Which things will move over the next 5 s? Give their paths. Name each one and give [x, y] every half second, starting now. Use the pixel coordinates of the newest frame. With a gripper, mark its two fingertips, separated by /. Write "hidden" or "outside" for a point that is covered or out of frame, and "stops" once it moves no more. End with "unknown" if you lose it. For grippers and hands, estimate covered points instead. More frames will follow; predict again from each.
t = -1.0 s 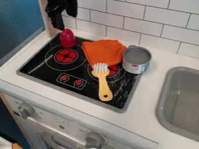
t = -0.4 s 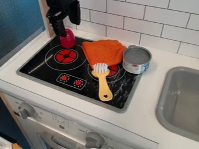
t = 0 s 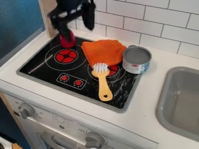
yellow brush with white bristles: [103, 82] [103, 82] [103, 82] [103, 82] [107, 78] [108, 70] [85, 49] [60, 43] [48, 54] [48, 57] [48, 57]
black robot gripper: [69, 40]/[91, 30] [75, 68]/[102, 61] [84, 84]/[112, 78] [88, 89]/[115, 85] [97, 86]/[117, 83] [102, 80]/[115, 77] [82, 60]/[94, 53] [59, 53]/[69, 45] [48, 62]/[55, 53] [47, 65]/[56, 56] [45, 67]/[57, 56]

